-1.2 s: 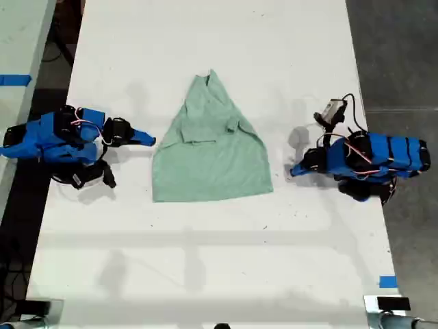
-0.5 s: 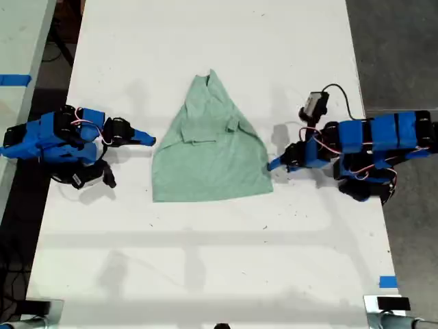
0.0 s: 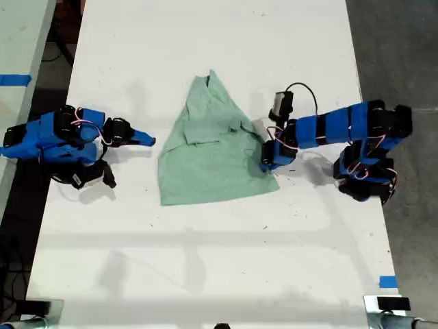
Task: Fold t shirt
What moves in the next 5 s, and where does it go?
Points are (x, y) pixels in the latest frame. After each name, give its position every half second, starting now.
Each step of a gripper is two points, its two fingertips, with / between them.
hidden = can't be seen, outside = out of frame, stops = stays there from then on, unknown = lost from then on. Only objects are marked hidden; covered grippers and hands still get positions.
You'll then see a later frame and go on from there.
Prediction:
robot's right gripper: (267, 167)/(271, 167) (250, 159)/(251, 159) (224, 166)/(232, 166) (273, 150)/(273, 151) (290, 165)/(291, 165) stops

